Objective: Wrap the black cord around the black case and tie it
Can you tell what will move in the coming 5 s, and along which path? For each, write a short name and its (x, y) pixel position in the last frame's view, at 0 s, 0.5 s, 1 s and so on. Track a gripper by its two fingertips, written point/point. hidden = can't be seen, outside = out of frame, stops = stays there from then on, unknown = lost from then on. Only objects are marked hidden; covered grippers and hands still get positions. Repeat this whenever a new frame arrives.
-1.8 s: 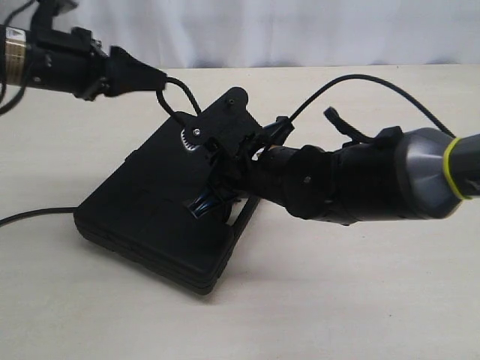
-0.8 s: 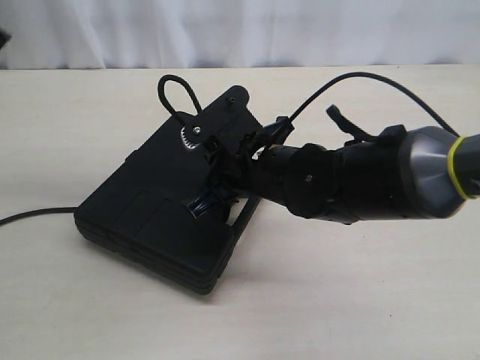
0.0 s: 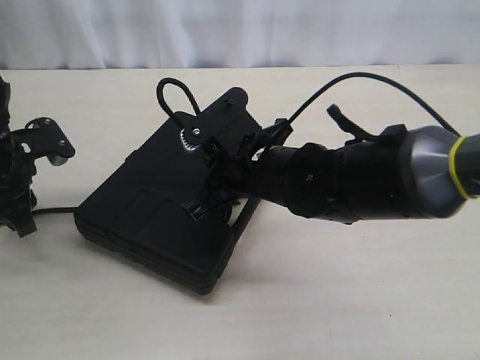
black cord: (142, 157) (141, 158) (133, 156) (125, 153) (124, 153) (124, 154) (124, 154) (124, 155) (124, 155) (111, 165) (108, 157)
left gripper: (35, 229)/(20, 235) (29, 226)/(17, 232) (27, 200)/(15, 208) (25, 175)/(14, 183) (9, 186)/(4, 195) (5, 197)/(0, 205) (17, 182)/(13, 192) (27, 169)/(23, 181) outside (18, 180)/(14, 190) (18, 140)/(12, 151)
right gripper: (185, 209)/(195, 220) (185, 211)/(195, 223) (185, 214)/(195, 226) (185, 218)/(196, 229) (185, 220)/(196, 231) (185, 220)/(196, 231) (185, 221)/(196, 231) (185, 221)/(196, 232) (185, 223)/(196, 233) (185, 226)/(196, 236) (190, 232)/(201, 240)

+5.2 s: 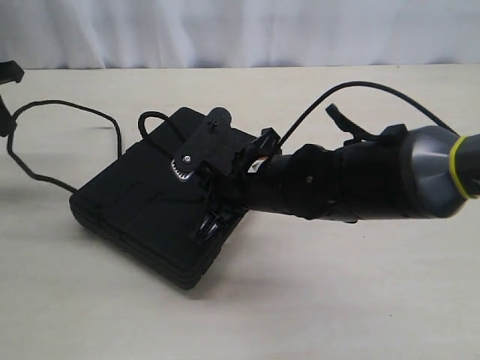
black cord: (109, 150) (139, 138) (148, 140) (151, 139) (158, 145) (162, 148) (168, 150) (174, 152) (173, 154) (174, 151) (180, 134)
left gripper: (16, 124)/(8, 135) (61, 94)/(55, 106) (92, 101)/(86, 113) (97, 101)/(91, 114) (118, 103)/(112, 115) (129, 106)/(123, 119) (145, 110)/(139, 122) (161, 113)/(155, 126) (162, 113)/(155, 126) (162, 108)/(156, 124) (157, 82)/(154, 111)
right gripper: (192, 235)/(203, 242) (201, 254)/(215, 263) (200, 252)/(212, 259) (209, 238)/(219, 246) (213, 249)/(225, 255) (214, 247)/(227, 254) (210, 247)/(224, 255) (205, 247)/(221, 256) (205, 243)/(222, 252) (203, 214)/(217, 227) (196, 85)/(191, 121)

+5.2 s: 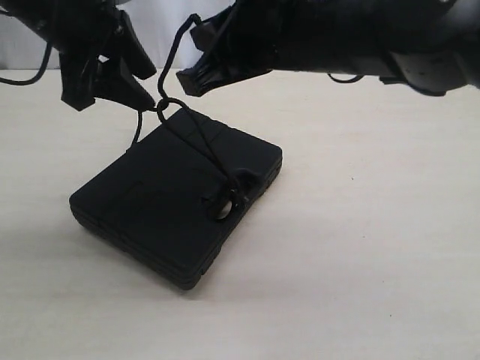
black plastic case: (175, 195) (175, 195) (175, 195) (175, 195) (178, 199) (200, 201) (253, 183) (272, 170) (268, 171) (259, 171) (245, 171)
black cord: (182, 128) (181, 129) (169, 124) (150, 124) (141, 123) (144, 122) (158, 129) (163, 145) (161, 155) (160, 161) (159, 167)
left gripper: (155, 71)/(154, 106) (175, 70)/(175, 92) (143, 43)/(125, 60) (78, 25)/(67, 38) (54, 20)/(48, 32) (41, 20)/(35, 32) outside outside outside outside outside
right gripper: (193, 33)/(181, 78) (195, 36)/(184, 79) (256, 68)/(249, 97) (234, 153)/(237, 175) (220, 176)/(226, 196) (236, 159)/(240, 178) (287, 140)/(288, 160) (310, 130)/(310, 151) (307, 130)/(307, 151) (294, 129)/(296, 149) (273, 127)/(279, 145)

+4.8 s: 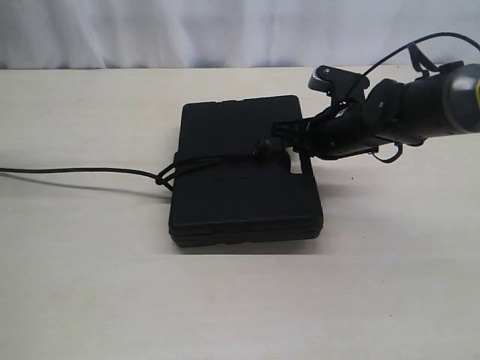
black plastic case: (245, 172) (245, 171) (245, 172) (234, 173) (228, 172) (231, 169) (240, 166) (238, 164) (233, 165) stops
left gripper: outside (137, 152)/(133, 171) (154, 165)/(151, 183) (136, 160)/(134, 175) (117, 166)/(112, 178) (99, 160)/(93, 170) (84, 140)/(76, 149) (74, 110)/(66, 118) (56, 52)/(50, 64) outside outside
right gripper: (273, 128)/(279, 146) (272, 127)/(278, 145) (272, 128)/(278, 146) (268, 135)/(274, 154) (267, 135)/(274, 157) (269, 131)/(277, 153) (272, 127)/(282, 147) (267, 123)/(279, 143) (265, 119)/(275, 139) (330, 152)/(336, 167) (408, 169)/(408, 184)

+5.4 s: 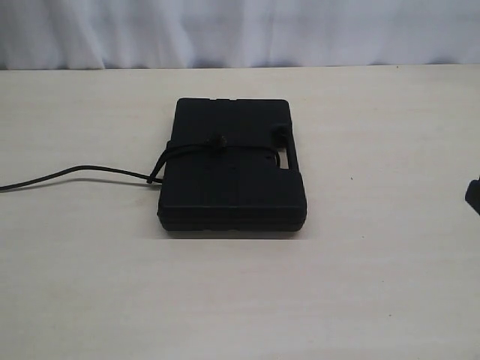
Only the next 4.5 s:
right gripper: (471, 182)/(466, 198) (478, 214)/(476, 223) outside outside outside outside outside outside outside outside

